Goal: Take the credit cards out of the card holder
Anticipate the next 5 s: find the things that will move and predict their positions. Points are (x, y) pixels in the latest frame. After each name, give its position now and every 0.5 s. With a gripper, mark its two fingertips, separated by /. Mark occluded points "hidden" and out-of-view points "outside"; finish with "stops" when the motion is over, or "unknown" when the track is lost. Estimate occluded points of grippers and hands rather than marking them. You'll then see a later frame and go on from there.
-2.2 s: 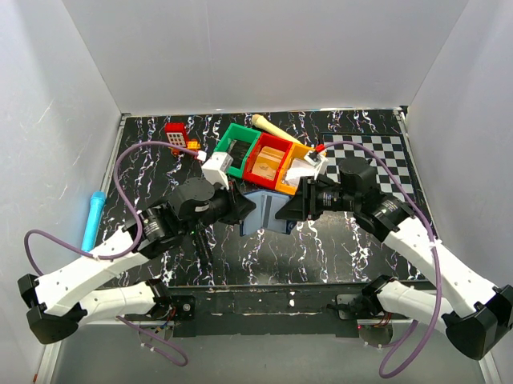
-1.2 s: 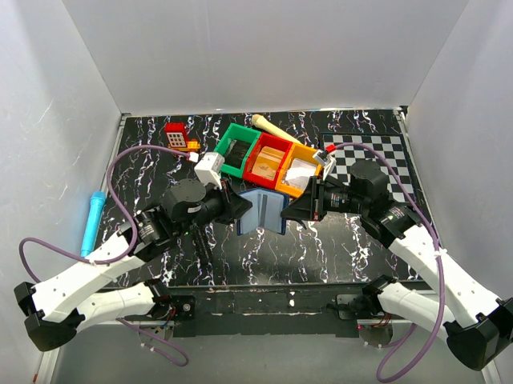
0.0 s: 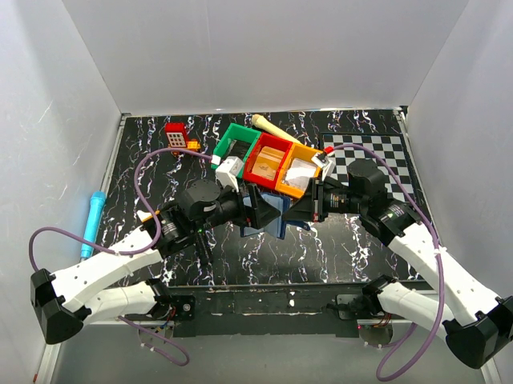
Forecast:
blue card holder: (264, 214) (263, 214) (262, 214) (263, 214) (263, 214) (264, 215) (265, 217) (268, 220) (268, 231) (267, 239) (268, 241)
silver credit card: hidden hidden hidden (254, 215) hidden hidden hidden (256, 221) (256, 232) (256, 239) (258, 241)
robot's left gripper: (261, 207)/(280, 211) (258, 206)/(275, 210) (252, 203)/(268, 207) (254, 204)/(264, 207) (252, 203)/(267, 207) (255, 204)/(260, 205) (252, 208)/(254, 209) (255, 209)/(257, 210) (255, 221)/(258, 222) (252, 230)/(254, 230) (256, 231)/(258, 231)
robot's right gripper: (282, 216)/(282, 216) (281, 215)/(281, 215) (281, 215)/(281, 215) (280, 215)/(280, 215) (279, 214)/(279, 214) (279, 214)/(279, 214) (277, 217)/(284, 216) (278, 216)/(284, 215) (281, 222)/(290, 222) (288, 226)/(298, 225) (279, 235)/(280, 235)

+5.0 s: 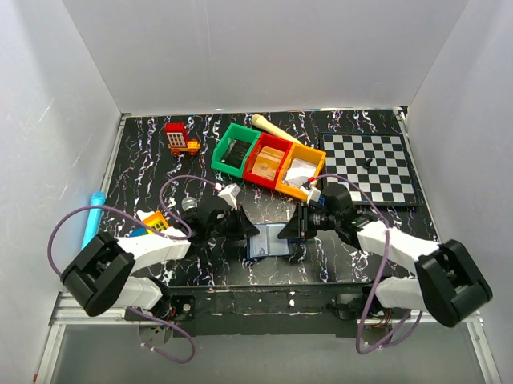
robot's left gripper: (257, 231)/(259, 231) (258, 232)/(259, 232) (248, 236)/(259, 235) (234, 226)/(246, 225) (245, 240)/(253, 239) (245, 246)/(253, 244) (245, 241)/(254, 240) (247, 234)/(250, 233) (253, 241)/(254, 241) (249, 244)/(251, 243) (249, 244)/(250, 244)
robot's right gripper: (278, 235)/(280, 235) (277, 239)/(278, 240) (281, 243)/(282, 243) (283, 245)/(285, 245) (281, 238)/(285, 238) (285, 246)/(290, 246) (289, 245)/(295, 245) (274, 230)/(284, 229) (264, 231)/(271, 232) (264, 235)/(271, 236) (264, 237)/(270, 239)

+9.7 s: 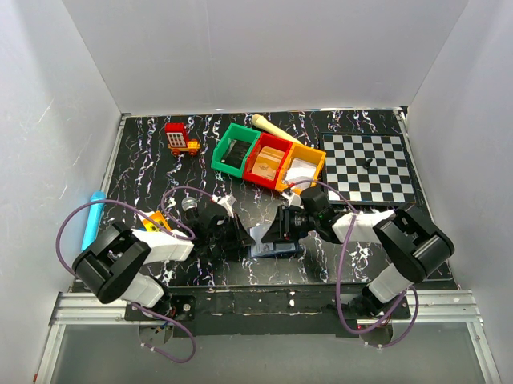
silver credit card: (265, 239) (268, 238) (270, 238) (272, 237) (274, 237) (277, 235) (280, 232) (286, 221) (285, 225) (279, 240) (278, 244)
robot's left gripper: (254, 242)/(255, 241) (255, 242)/(256, 241) (255, 241)/(256, 241) (256, 241)/(257, 241) (256, 241)/(257, 241) (256, 241)/(257, 241) (255, 242)/(256, 242) (249, 240)/(259, 237) (247, 211)/(264, 217) (259, 223)/(264, 235) (264, 232)/(264, 237)
robot's right gripper: (262, 240)/(266, 241) (265, 238)/(269, 240) (267, 238)/(271, 239) (270, 237)/(274, 238) (273, 237)/(274, 237) (276, 236)/(276, 236) (281, 232)/(281, 232) (288, 228)/(288, 228) (290, 227)/(290, 227) (283, 245)/(283, 245) (282, 249)/(282, 249)

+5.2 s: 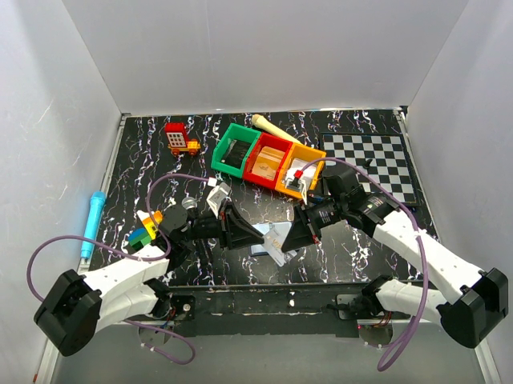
silver credit card: (278, 245) (276, 240) (275, 235) (277, 229) (280, 222) (292, 196) (302, 173) (300, 171) (299, 174) (298, 177) (298, 178)
robot's left gripper: (265, 237)/(264, 239) (264, 237)/(264, 238) (263, 233)/(263, 234) (262, 232)/(262, 233) (261, 227)/(262, 233) (230, 203)/(236, 205) (231, 209)/(237, 210) (231, 216)/(237, 217) stops
robot's right gripper: (281, 249)/(281, 249) (281, 243)/(284, 239) (279, 230)/(284, 224) (279, 229)/(280, 228) (280, 230)/(280, 230) (293, 192)/(293, 192) (305, 172)/(305, 172) (300, 172)/(300, 172) (295, 173)/(295, 173) (296, 176)/(296, 176) (296, 180)/(296, 180)

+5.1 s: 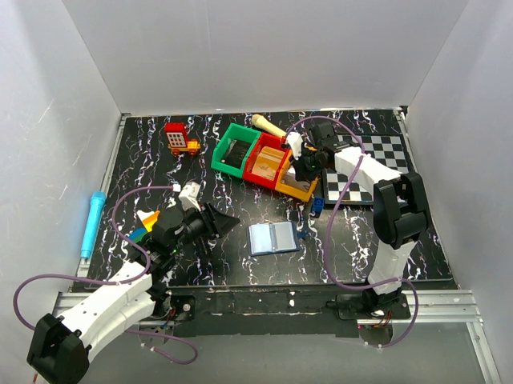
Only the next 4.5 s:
robot's right gripper: (296, 179)/(296, 179) (299, 178)/(299, 178) (302, 173)/(302, 173) (300, 170)/(300, 170) (298, 170)/(298, 170) (299, 170)/(299, 170) (299, 169)/(299, 169) (301, 171)/(302, 169) (305, 151)/(308, 148) (286, 200)/(310, 189)

